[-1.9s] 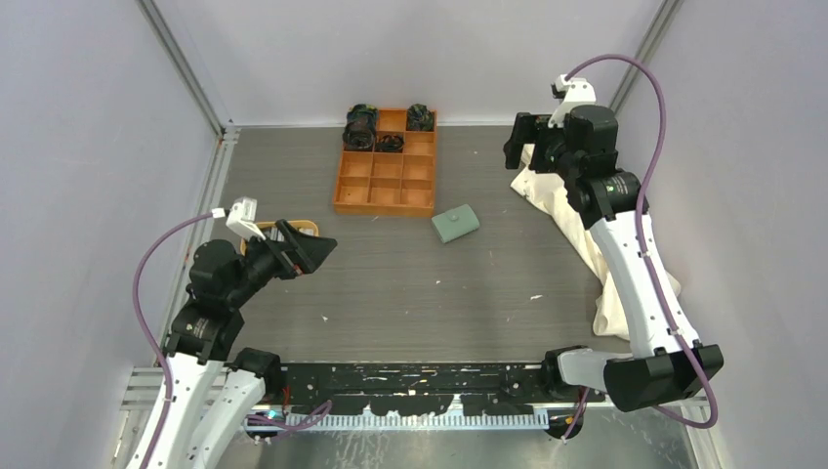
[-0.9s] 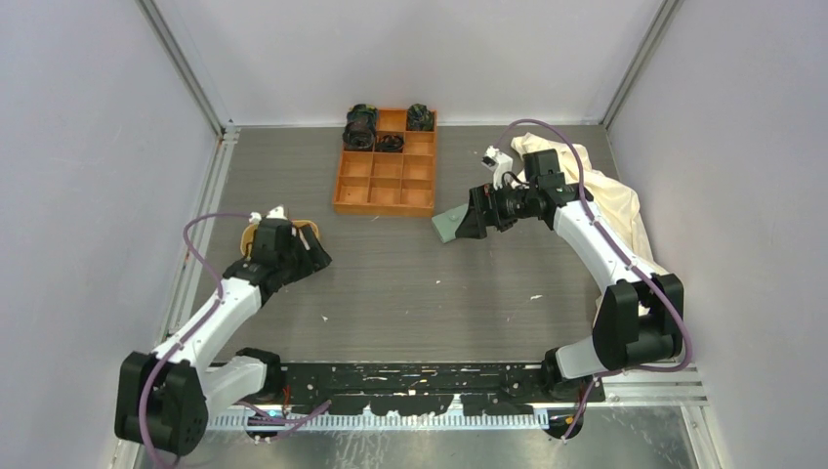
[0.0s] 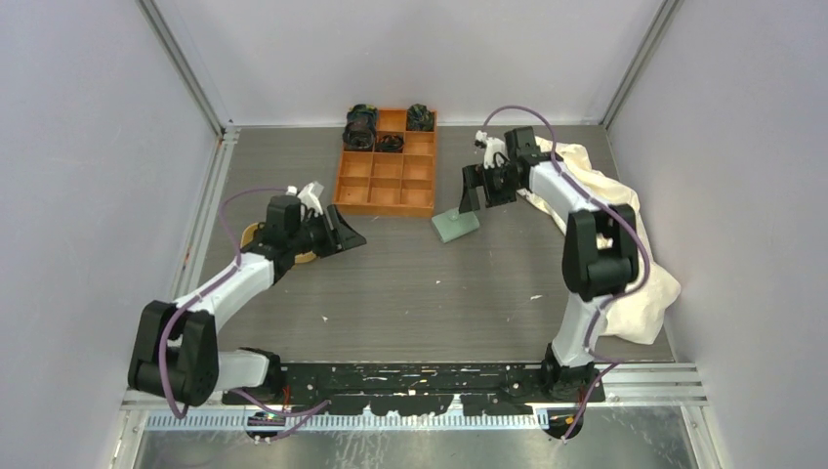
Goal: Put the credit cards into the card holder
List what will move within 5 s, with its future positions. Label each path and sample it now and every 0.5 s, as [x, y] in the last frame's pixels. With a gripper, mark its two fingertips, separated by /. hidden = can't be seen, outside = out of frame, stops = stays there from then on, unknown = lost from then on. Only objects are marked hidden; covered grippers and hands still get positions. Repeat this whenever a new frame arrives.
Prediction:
green card holder: [455, 223] [453, 224] [451, 246] [450, 268] [449, 286] stops
robot's left gripper: [352, 244]/[364, 239] [354, 254]/[363, 250] [381, 282]/[394, 282] [402, 292]/[411, 292] [421, 291]/[429, 289] [427, 288]/[435, 286] [434, 285]/[434, 285] [415, 278]/[423, 278] [406, 291]/[417, 288] [420, 307]/[434, 299] [419, 293]/[435, 285]
robot's right gripper: [462, 211]/[487, 205] [466, 217]/[471, 217] [458, 266]/[475, 267] [465, 295]/[460, 275] [451, 288]/[448, 274] [450, 281]/[450, 276] [451, 275]/[451, 275] [460, 262]/[460, 262] stops

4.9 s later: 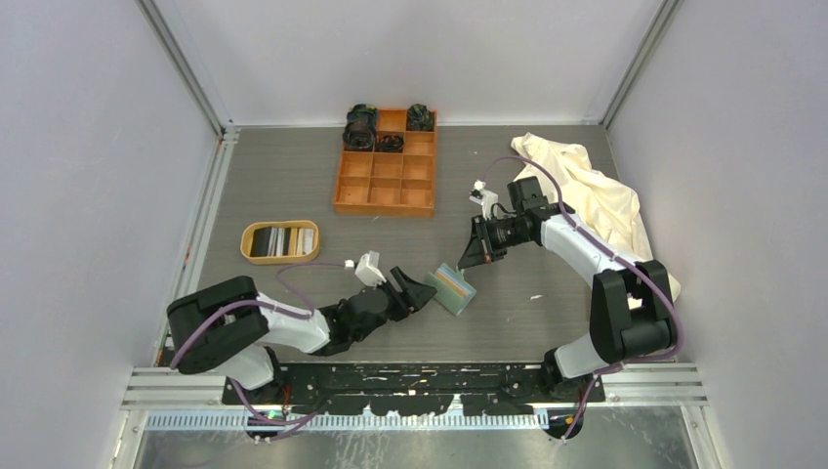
robot's left gripper: [418, 296]/[434, 288] [417, 289]/[445, 271] [418, 294]/[448, 279] [424, 293]/[443, 283] [422, 293]/[434, 288] [415, 289]/[416, 289] [411, 283]/[412, 282] [417, 282]/[417, 282] stops
robot's right gripper: [460, 265]/[460, 265] [460, 266]/[460, 266] [460, 267]/[461, 267] [461, 268]/[461, 268] [462, 268]/[462, 268] [467, 266]/[468, 265] [477, 268]/[478, 268] [486, 249]/[495, 245] [471, 270]/[476, 267] [462, 283]/[470, 280] [461, 286]/[471, 285]

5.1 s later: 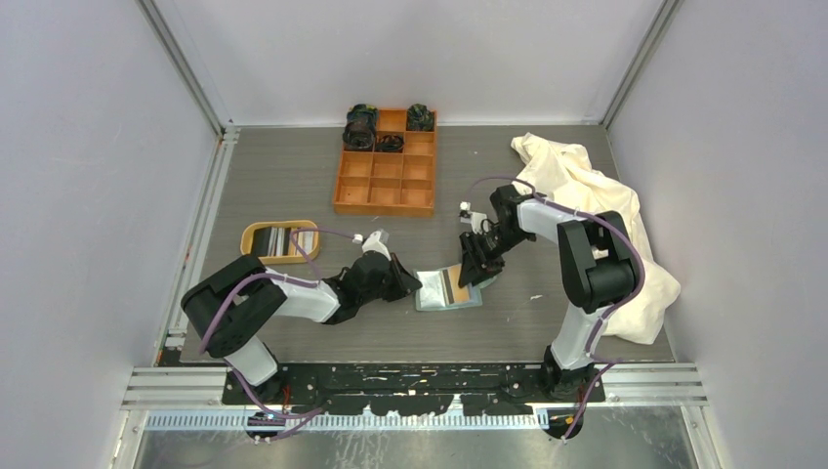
yellow oval card tray: [279, 241] [279, 241] [279, 241] [279, 241] [279, 241] [279, 241] [279, 241] [279, 241] [281, 241] [302, 244] [371, 254]
robot's left gripper: [420, 284]/[420, 284] [423, 285]/[424, 285] [427, 287]/[428, 286] [417, 291]/[422, 289] [402, 280]/[414, 278] [367, 264]/[390, 267] [308, 214]/[345, 220] [283, 217]/[312, 227] [303, 231]/[307, 232] [331, 247]/[334, 248] [406, 254]/[410, 254]
robot's right gripper: [460, 285]/[469, 285] [446, 283]/[452, 284] [443, 285]/[449, 286] [456, 272]/[462, 267] [463, 283]/[467, 277] [477, 270]/[492, 237] [460, 227]/[481, 205] [458, 241]/[479, 223] [452, 248]/[472, 230] stops

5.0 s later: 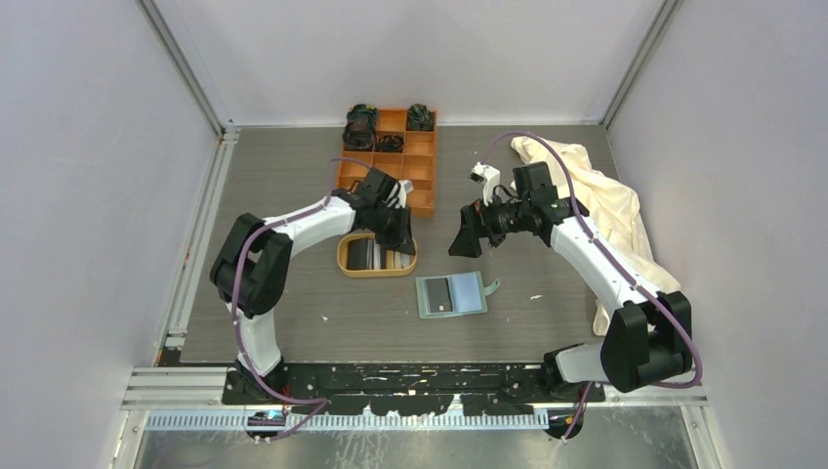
robot's left gripper: [411, 252]/[414, 251] [346, 235]/[369, 235] [325, 258]/[346, 252] [335, 260]/[348, 255] [342, 260]/[348, 258] [344, 261]/[348, 259] [351, 259]/[353, 258] [359, 260]/[361, 259] [355, 258]/[358, 257] [351, 260]/[353, 258] [350, 265]/[352, 264]
robot's right gripper: [450, 251]/[469, 235] [435, 259]/[452, 242] [394, 247]/[412, 241] [383, 247]/[403, 246] [380, 247]/[403, 249] [377, 248]/[394, 251] [381, 242]/[391, 245] [378, 251]/[391, 256] [383, 245]/[394, 249] [394, 247]/[398, 248] [401, 245]/[405, 247]

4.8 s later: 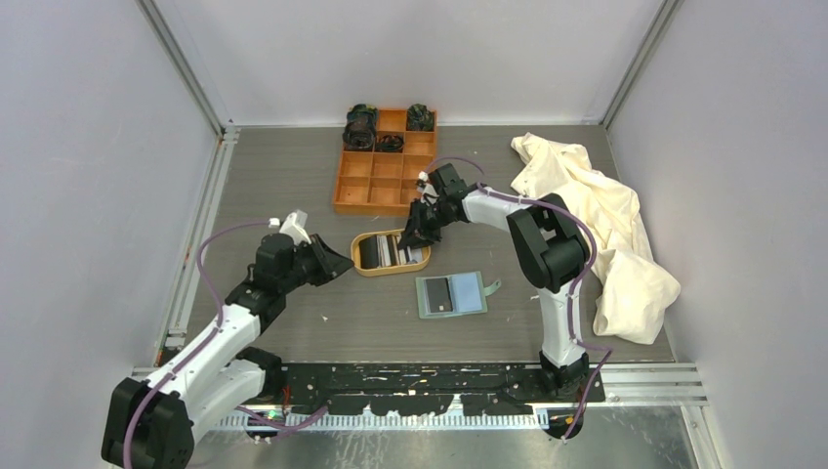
white card with black stripe: [410, 250] [410, 249] [411, 247] [410, 241] [407, 239] [403, 233] [401, 233] [406, 237] [407, 251] [408, 265] [408, 271]
robot's left gripper: [350, 263]/[352, 262] [351, 266]/[354, 265] [356, 271]/[359, 270] [361, 271]/[363, 269] [365, 269]/[367, 267] [367, 269]/[370, 267] [371, 265]/[375, 261] [382, 262]/[387, 258] [393, 257]/[397, 255] stops
robot's right gripper: [399, 247]/[403, 249] [405, 242]/[408, 243] [410, 242]/[410, 242] [415, 231]/[416, 231] [413, 232]/[414, 232] [412, 227]/[412, 227] [409, 226]/[409, 226] [415, 227]/[415, 227] [412, 237]/[412, 237] [413, 255]/[415, 253] [407, 278]/[408, 276]

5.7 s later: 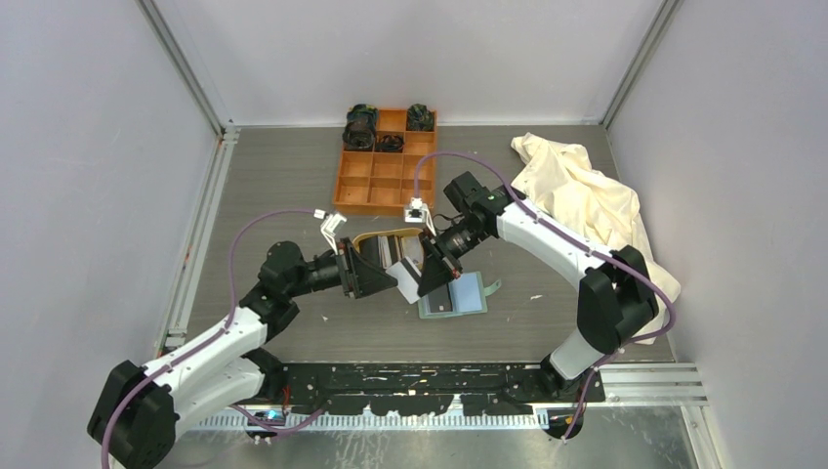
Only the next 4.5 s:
green card holder: [452, 295] [452, 295] [452, 295] [452, 295] [452, 297] [451, 305] [450, 314] stops
white card with black stripe: [408, 279] [406, 289] [404, 299] [404, 307] [400, 306] [411, 311] [426, 314] [439, 308] stops
robot's left gripper: [394, 276]/[397, 280] [401, 279]/[401, 279] [393, 297]/[394, 297] [393, 305]/[394, 305] [390, 303]/[390, 303] [390, 307]/[390, 307] [415, 308]/[415, 308] [431, 303]/[431, 303] stops
robot's right gripper: [418, 293]/[418, 293] [420, 299]/[420, 295] [468, 286]/[475, 255] [451, 292]/[456, 266] [442, 299]/[444, 274] [438, 313]/[438, 292] [474, 303]/[467, 274] [487, 317]/[474, 293] [490, 319]/[477, 297] [491, 321]/[479, 299]

